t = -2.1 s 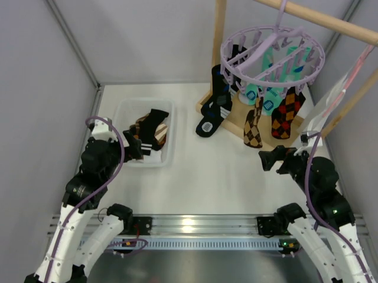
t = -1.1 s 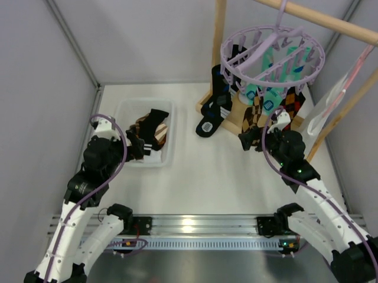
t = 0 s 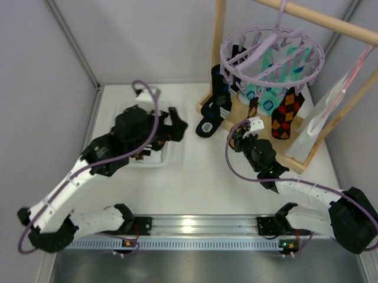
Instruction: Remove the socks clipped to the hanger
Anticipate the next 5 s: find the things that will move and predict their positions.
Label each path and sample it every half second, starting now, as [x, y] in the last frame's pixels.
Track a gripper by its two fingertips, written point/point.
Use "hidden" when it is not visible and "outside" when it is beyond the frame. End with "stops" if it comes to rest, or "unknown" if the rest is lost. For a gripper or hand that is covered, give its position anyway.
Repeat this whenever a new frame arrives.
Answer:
brown argyle sock: [245, 125] [237, 128] [237, 133] [236, 134] [236, 138] [235, 157] [223, 154] [164, 132] [148, 129] [148, 125] [148, 125]
robot's left gripper: [164, 122]/[186, 124] [227, 98]/[255, 109] [239, 91]/[260, 100] [245, 84]/[263, 91] [257, 89]/[262, 91] [249, 89]/[265, 95] [160, 118]/[184, 118] [84, 147]/[107, 133] [92, 152]/[114, 140] [147, 142]/[165, 141] [153, 141]/[170, 142]
robot's right gripper: [233, 131]/[233, 131] [222, 136]/[223, 136] [222, 138]/[222, 138] [221, 140]/[221, 140] [221, 140]/[221, 140] [228, 150]/[229, 150] [220, 151]/[221, 151] [153, 127]/[154, 126] [149, 138]/[163, 124] [218, 143]/[238, 136] [259, 135]/[284, 136]

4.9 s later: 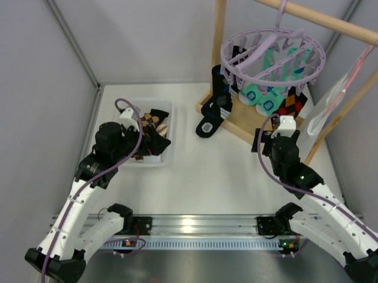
red and orange argyle sock: [287, 112] [286, 113] [282, 114] [273, 114] [258, 119] [245, 123] [237, 124] [233, 125] [233, 125] [234, 130] [235, 149]
black sock with blue and grey patches: [215, 105] [215, 105] [215, 105] [215, 104] [215, 100] [216, 95] stops
black sock with blue and grey patches: [227, 84] [227, 84] [227, 84] [228, 84] [229, 83] [236, 82] [244, 82] [248, 83] stops
robot's left gripper: [153, 140]/[170, 141] [148, 143]/[166, 146] [149, 145]/[166, 148] [149, 145]/[166, 148] [150, 140]/[168, 141] [193, 107]/[217, 113] [223, 76]/[249, 85] [242, 82]/[262, 91] [246, 86]/[261, 93] [252, 87]/[257, 89] [234, 92]/[256, 101]
robot's right gripper: [256, 136]/[281, 137] [277, 124]/[301, 127] [271, 117]/[292, 116] [267, 113]/[271, 112] [257, 121]/[257, 121] [233, 129]/[234, 129] [227, 127]/[228, 127] [227, 127]/[227, 127] [225, 128]/[226, 128] [224, 129]/[225, 129] [232, 147]/[232, 147]

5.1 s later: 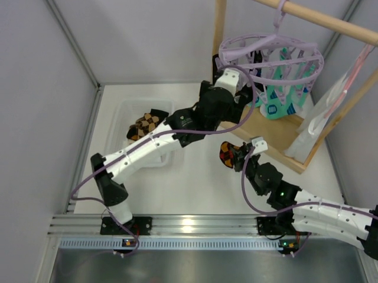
red and orange argyle sock: [235, 155] [204, 143] [163, 133] [146, 128] stops
black sock with blue and grey patches: [216, 93] [215, 96] [215, 95] [215, 95] [215, 95] [215, 95] [214, 96] [214, 100] [218, 115] [235, 123] [243, 126]
black sock with blue and grey patches: [249, 84] [242, 83] [244, 82] [245, 82] [245, 82] [245, 82] [245, 82] [245, 82] [243, 83] [235, 88] [233, 89]
robot's left gripper: [213, 98]/[237, 106] [114, 125]/[139, 118] [91, 151]/[115, 139] [115, 148]/[138, 143] [187, 136]/[204, 139] [201, 98]/[214, 103] [213, 101]/[215, 102] [210, 109]/[210, 109] [220, 135]/[220, 135] [240, 156]/[240, 156] [252, 152]/[252, 152]
robot's right gripper: [232, 147]/[233, 147] [199, 136]/[199, 135] [143, 117]/[144, 115] [158, 129]/[172, 116] [225, 150]/[243, 135] [240, 175]/[252, 154] [236, 182]/[246, 159] [241, 172]/[254, 153] [259, 138]/[278, 130] [257, 110]/[283, 108] [242, 93]/[267, 88]

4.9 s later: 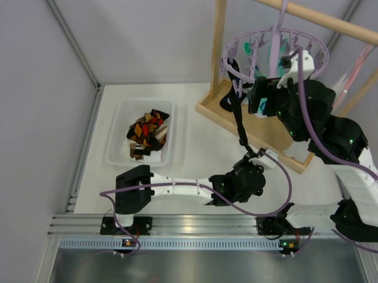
black sock with blue and grey patches: [241, 126] [251, 130] [258, 134] [266, 139] [267, 140] [269, 142] [276, 149] [285, 149] [286, 149] [285, 149] [255, 158]
black sock with blue and grey patches: [233, 89] [233, 89] [233, 89] [233, 90] [233, 90] [233, 90] [233, 94] [234, 97] [234, 97] [235, 97] [236, 100]
round lilac clip hanger: [276, 58] [280, 58] [279, 58] [280, 58] [279, 58] [282, 57] stops
robot's left gripper: [249, 153]/[249, 153] [261, 153]/[261, 153] [270, 151]/[270, 151] [278, 158]/[278, 158] [277, 155]/[277, 155] [278, 155]/[278, 155] [284, 164]/[284, 164] [294, 168]/[294, 168] [296, 167]/[296, 167] [296, 167]/[296, 167] [275, 172]/[275, 172]
robot's right gripper: [249, 92]/[276, 89] [235, 93]/[259, 87] [238, 96]/[259, 90] [242, 98]/[263, 91] [241, 93]/[260, 87] [239, 92]/[255, 88] [247, 97]/[271, 93] [258, 102]/[280, 97] [259, 100]/[278, 95] [267, 93]/[279, 90] [271, 91]/[276, 90]

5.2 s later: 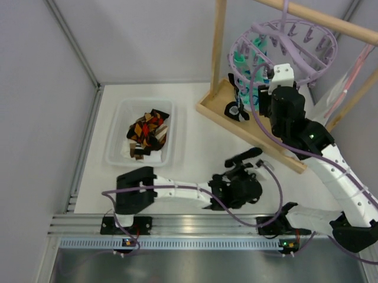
black sock with blue and grey patches: [242, 162] [188, 135] [152, 126] [144, 126] [144, 126] [139, 124] stops
black sock with blue and grey patches: [236, 101] [232, 98] [231, 94] [230, 93] [230, 92] [230, 92] [229, 92] [228, 87] [227, 85] [222, 86] [215, 89]
round lilac clip hanger: [283, 54] [279, 57] [277, 59] [276, 60] [276, 60] [276, 60] [276, 60] [271, 59] stops
robot's left gripper: [240, 163]/[240, 163] [179, 125]/[179, 125] [129, 103]/[129, 103] [153, 128]/[153, 128] [142, 127]/[157, 121] [165, 113]/[184, 110] [216, 108]/[232, 113] [229, 93]/[234, 95] [218, 87]/[232, 91] [222, 89]/[223, 90] [217, 95]/[217, 95]
robot's right gripper: [266, 98]/[282, 96] [265, 109]/[295, 107] [263, 122]/[290, 120] [253, 135]/[278, 132] [258, 139]/[283, 136] [264, 141]/[288, 139] [262, 152]/[284, 143] [255, 155]/[275, 144] [253, 156]/[272, 144] [249, 156]/[268, 144] [255, 154]/[274, 143]

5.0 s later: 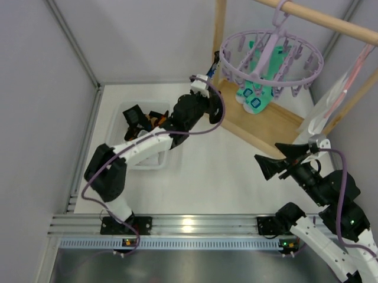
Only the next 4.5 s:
black sock with blue and grey patches: [215, 89] [234, 118] [258, 131] [270, 132] [273, 135] [274, 136] [272, 140] [269, 149] [241, 149] [192, 131]
round lilac clip hanger: [272, 60] [280, 59] [283, 56] [282, 54] stops
robot's left gripper: [217, 95]/[217, 95] [230, 140]/[230, 141] [262, 152]/[262, 152] [270, 151]/[270, 151] [276, 151]/[277, 151] [280, 152]/[280, 152] [281, 152]/[281, 153] [280, 156]/[280, 156] [235, 157]/[236, 158] [178, 130]/[178, 130]
robot's right gripper: [256, 154]/[276, 143] [273, 138]/[296, 131] [263, 107]/[292, 104] [265, 98]/[292, 96] [266, 98]/[292, 97] [269, 99]/[290, 98] [270, 95]/[286, 94] [275, 94]/[281, 93] [272, 96]/[283, 95] [265, 107]/[288, 106]

